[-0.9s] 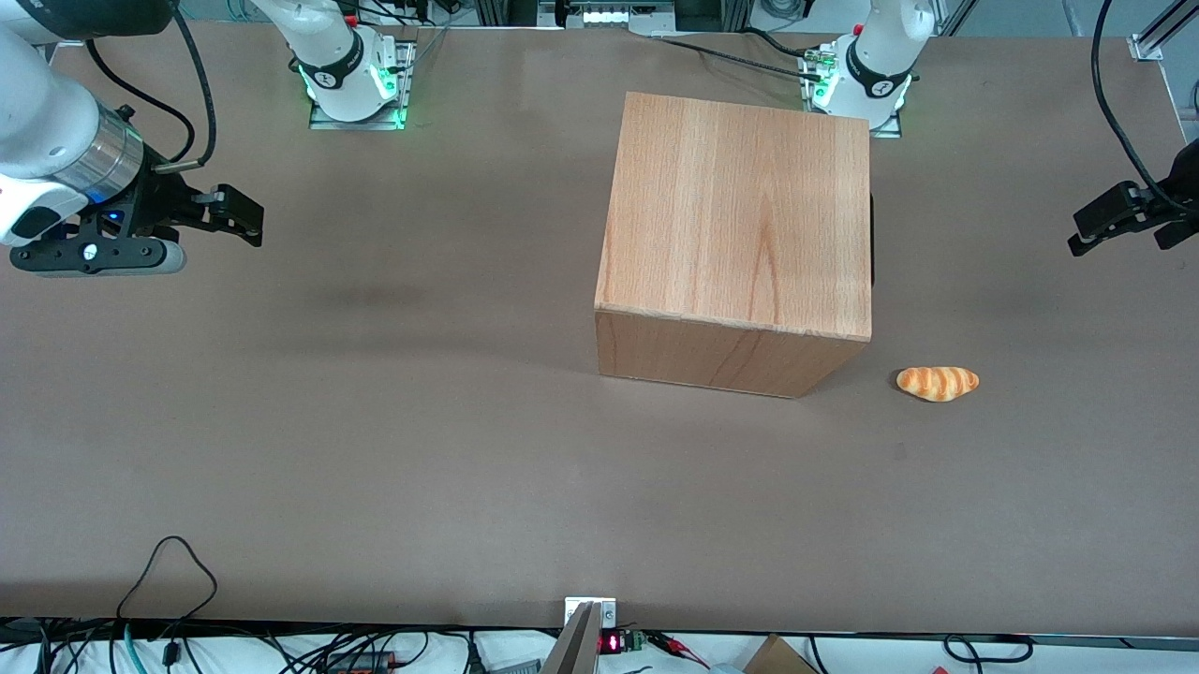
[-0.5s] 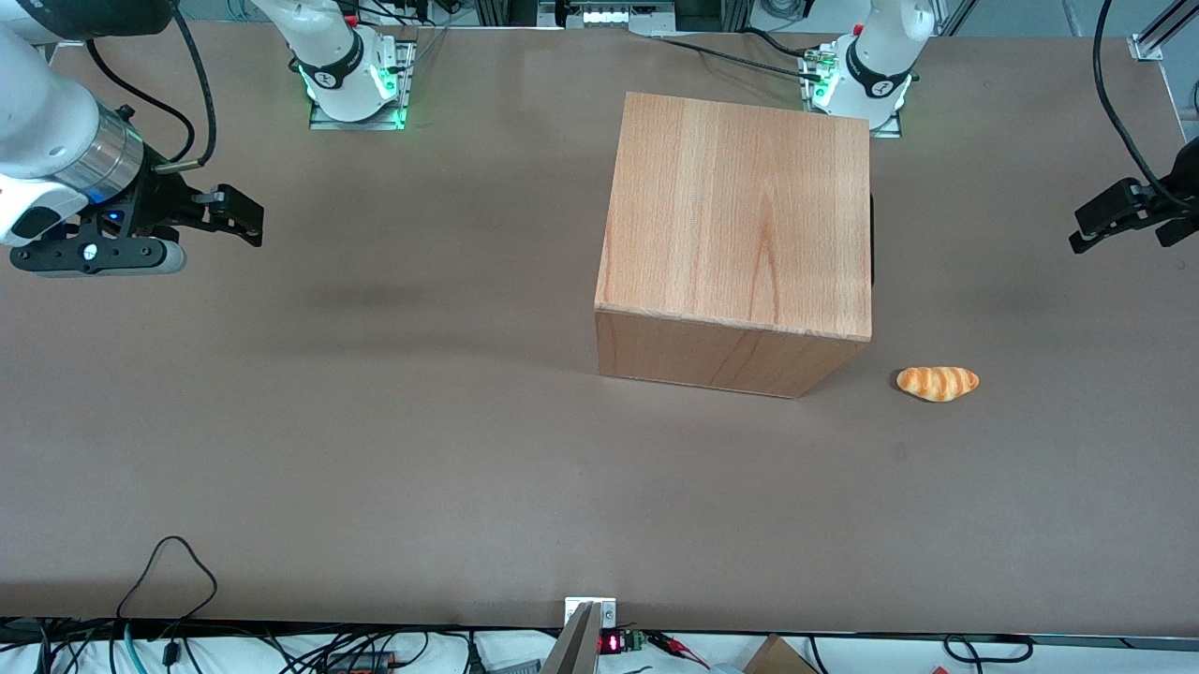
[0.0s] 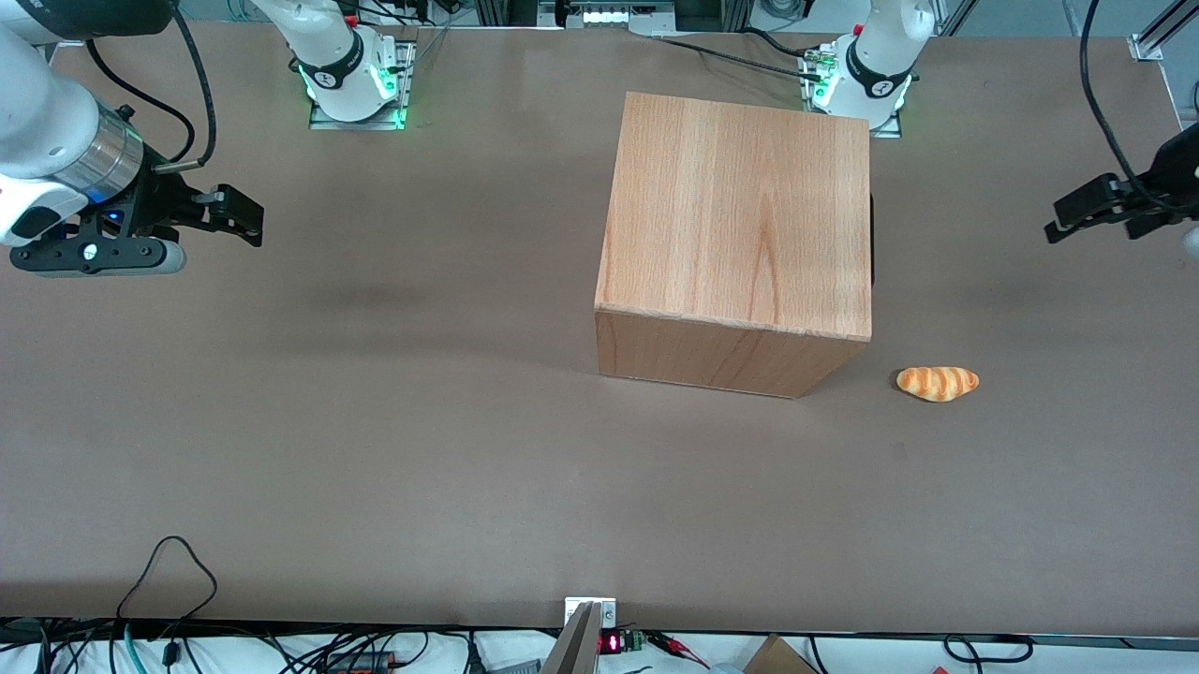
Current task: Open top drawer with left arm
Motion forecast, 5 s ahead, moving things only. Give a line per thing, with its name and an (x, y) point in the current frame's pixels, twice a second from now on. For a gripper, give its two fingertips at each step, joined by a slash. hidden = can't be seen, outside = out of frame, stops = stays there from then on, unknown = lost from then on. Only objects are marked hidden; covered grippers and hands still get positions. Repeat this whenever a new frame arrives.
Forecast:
wooden top drawer with black handle: (747, 240) (747, 240) (747, 240) (747, 240) (747, 240) (747, 240) (747, 240) (749, 240) (752, 241) (759, 241) (782, 243)
gripper: (1050, 235)/(1123, 232) (979, 242)/(1038, 242) (917, 246)/(972, 252) (887, 249)/(939, 258) (876, 246)/(924, 258) (872, 243)/(920, 258) (870, 244)/(917, 258) (867, 245)/(914, 260) (864, 248)/(910, 262) (874, 251)/(919, 264) (896, 255)/(941, 267)

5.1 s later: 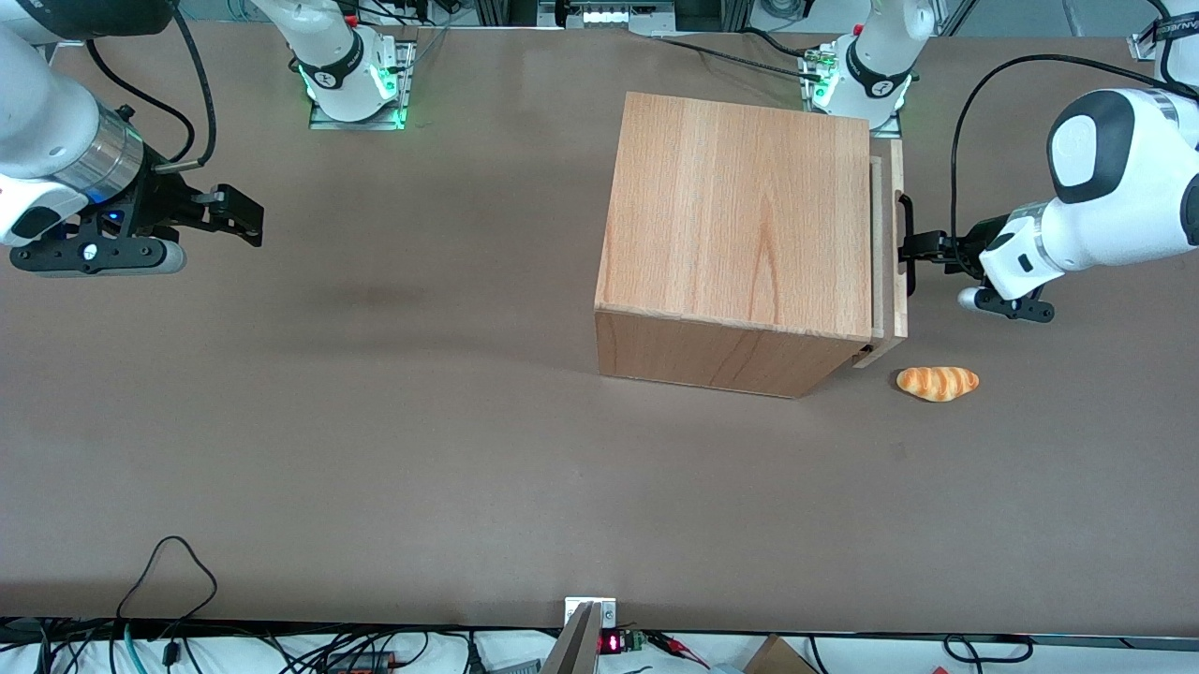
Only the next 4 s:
wooden top drawer with black handle: (787, 243) (808, 245) (834, 248) (859, 251) (877, 253) stops
gripper: (899, 256)/(945, 267) (920, 259)/(967, 268) (945, 262)/(991, 268) (971, 263)/(1017, 267) (991, 263)/(1036, 265) (1008, 268)/(1054, 271) (1043, 267)/(1094, 273) (1076, 264)/(1134, 271) (1080, 254)/(1145, 264)

